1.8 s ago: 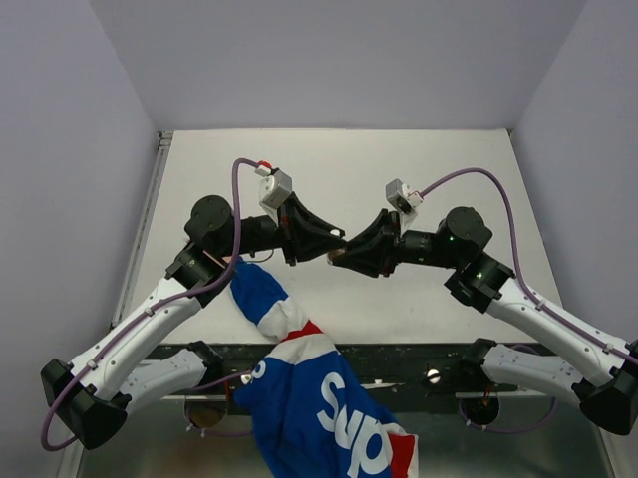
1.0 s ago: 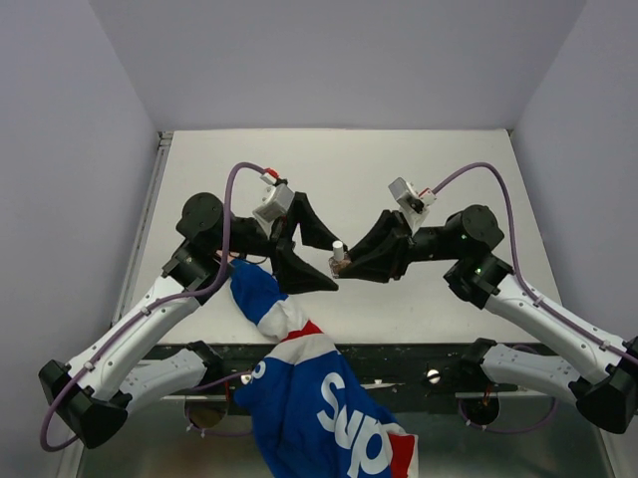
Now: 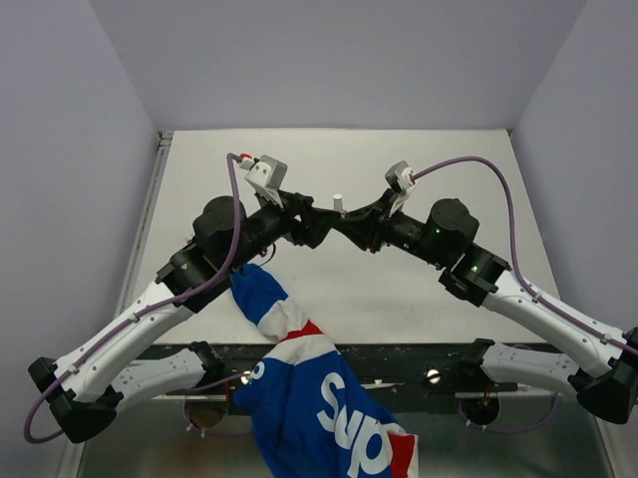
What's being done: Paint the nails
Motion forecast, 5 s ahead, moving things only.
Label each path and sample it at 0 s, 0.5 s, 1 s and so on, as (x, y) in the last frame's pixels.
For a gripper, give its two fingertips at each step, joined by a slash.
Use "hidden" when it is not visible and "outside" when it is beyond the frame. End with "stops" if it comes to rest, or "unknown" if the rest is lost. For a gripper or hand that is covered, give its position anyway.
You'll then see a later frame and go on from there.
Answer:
nail polish bottle with white cap: (340, 209) (342, 209) (344, 210) (344, 214) (344, 227) (346, 234) (348, 231) (350, 215) (352, 211) (352, 212) (352, 221)
robot's left gripper: (314, 199)/(339, 212) (323, 189)/(344, 195) (343, 193)/(348, 195) (346, 198)/(350, 199) (350, 211)/(353, 214) (352, 232)/(353, 236) (340, 217)/(349, 248) (339, 197)/(361, 213) (354, 192)/(365, 198) (358, 198)/(362, 200) (358, 208)/(361, 211)
robot's right gripper: (334, 221)/(339, 216) (337, 219)/(342, 214) (337, 219)/(343, 214) (337, 222)/(343, 217) (341, 235)/(344, 229) (345, 255)/(344, 247) (346, 241)/(346, 233) (347, 224)/(349, 218) (347, 222)/(350, 216) (346, 220)/(350, 214) (346, 230)/(348, 224)

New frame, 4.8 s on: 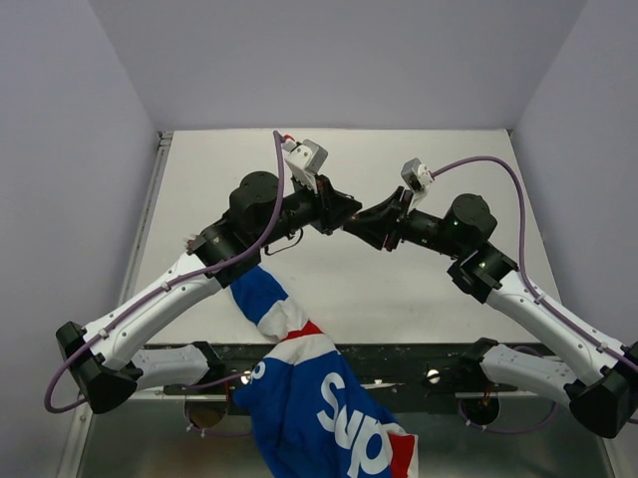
nail polish bottle with white cap: (352, 213) (351, 234) (355, 248) (356, 242) (352, 231) (350, 232) (348, 232) (348, 231) (348, 231) (345, 229) (328, 215)
robot's left gripper: (358, 202)/(361, 204) (361, 221)/(362, 225) (363, 241)/(362, 246) (365, 227)/(360, 266) (343, 199)/(350, 235) (356, 220)/(361, 230) (354, 222)/(357, 226) (352, 221)/(354, 225) (353, 221)/(355, 225) (353, 220)/(355, 224) (344, 209)/(347, 212)
robot's right gripper: (345, 225)/(348, 219) (351, 241)/(349, 234) (360, 256)/(354, 249) (362, 252)/(357, 244) (353, 238)/(352, 230) (352, 238)/(352, 231) (350, 237)/(351, 230) (349, 237)/(350, 229) (349, 236)/(350, 229) (349, 240)/(350, 225) (351, 239)/(354, 220)

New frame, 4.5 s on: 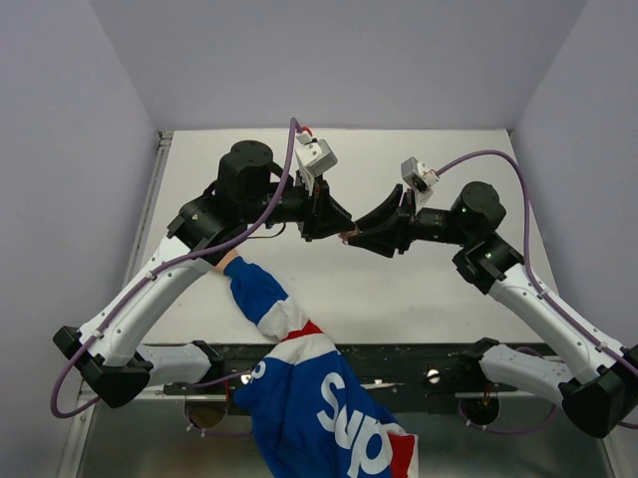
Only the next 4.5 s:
nail polish bottle with white cap: (346, 230) (329, 216) (312, 201) (303, 195) (291, 206) (286, 219) stops
robot's left gripper: (353, 220)/(355, 224) (347, 211)/(349, 215) (315, 189)/(319, 192) (304, 183)/(308, 185) (289, 197)/(293, 197) (284, 213)/(288, 213) (284, 211)/(288, 211) (275, 212)/(298, 214) (270, 197)/(301, 199) (247, 184)/(282, 186)
robot's right gripper: (349, 239)/(350, 226) (351, 239)/(353, 221) (359, 230)/(367, 213) (372, 228)/(385, 213) (375, 230)/(387, 216) (376, 230)/(388, 216) (376, 230)/(389, 216) (377, 231)/(389, 217) (375, 227)/(389, 215) (390, 208)/(406, 206)

